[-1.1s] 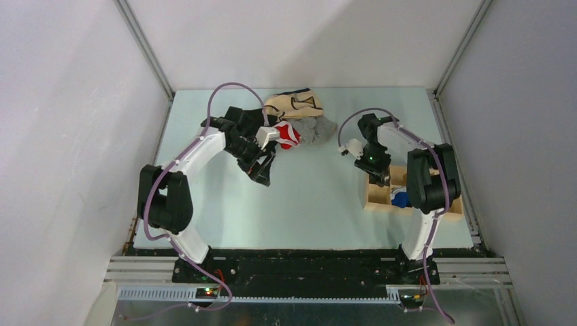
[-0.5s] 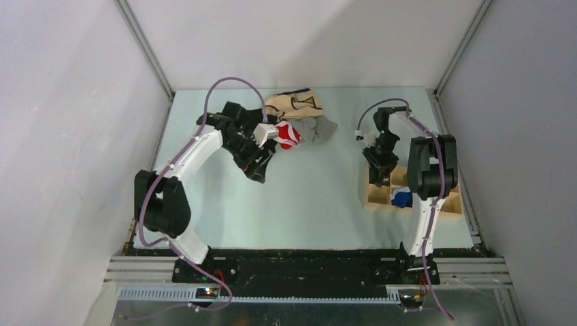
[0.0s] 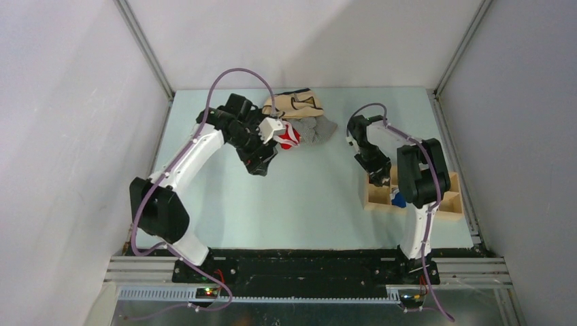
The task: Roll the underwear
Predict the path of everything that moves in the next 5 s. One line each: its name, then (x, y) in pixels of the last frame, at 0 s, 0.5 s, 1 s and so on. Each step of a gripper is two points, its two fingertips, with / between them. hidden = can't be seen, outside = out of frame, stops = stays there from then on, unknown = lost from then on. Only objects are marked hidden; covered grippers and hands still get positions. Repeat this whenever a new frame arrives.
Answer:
wooden divided box: (412, 192) (415, 194) (417, 195) (417, 195) (417, 195) (417, 195) (419, 195) (424, 193) stops
blue and white rolled underwear: (401, 197) (404, 199) (407, 201) (407, 201) (407, 201) (407, 201) (408, 201) (412, 199) stops
robot's left gripper: (256, 154)/(266, 173) (256, 154)/(266, 172) (257, 156)/(267, 173) (258, 158)/(268, 175) (258, 158)/(268, 175) (258, 159)/(268, 176) (258, 160)/(268, 177) stops
robot's right gripper: (381, 185)/(388, 181) (379, 184)/(390, 179) (381, 177)/(393, 171) (386, 187)/(400, 176) (382, 186)/(396, 174) (387, 185)/(397, 178) (389, 187)/(398, 180) (395, 188)/(406, 175) (393, 185)/(406, 172) (390, 181)/(402, 171) (391, 184)/(399, 176)

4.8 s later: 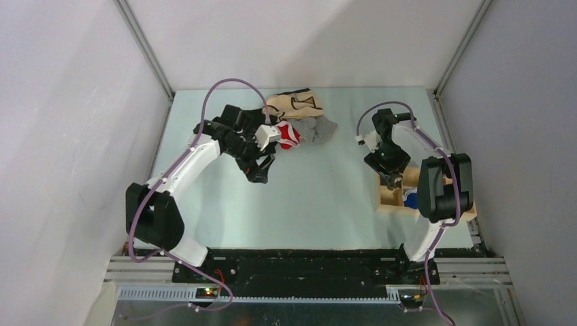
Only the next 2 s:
wooden divided box: (425, 193) (425, 193) (425, 193) (435, 187) (430, 186)
blue and white rolled underwear: (413, 199) (413, 199) (413, 199) (425, 194) (422, 193)
robot's left gripper: (256, 163)/(267, 181) (255, 164)/(265, 181) (251, 165)/(261, 182) (250, 162)/(260, 180) (249, 149)/(262, 166)
robot's right gripper: (389, 183)/(401, 173) (396, 181)/(396, 180) (396, 184)/(396, 183) (401, 180)/(405, 173) (373, 131)/(393, 115)

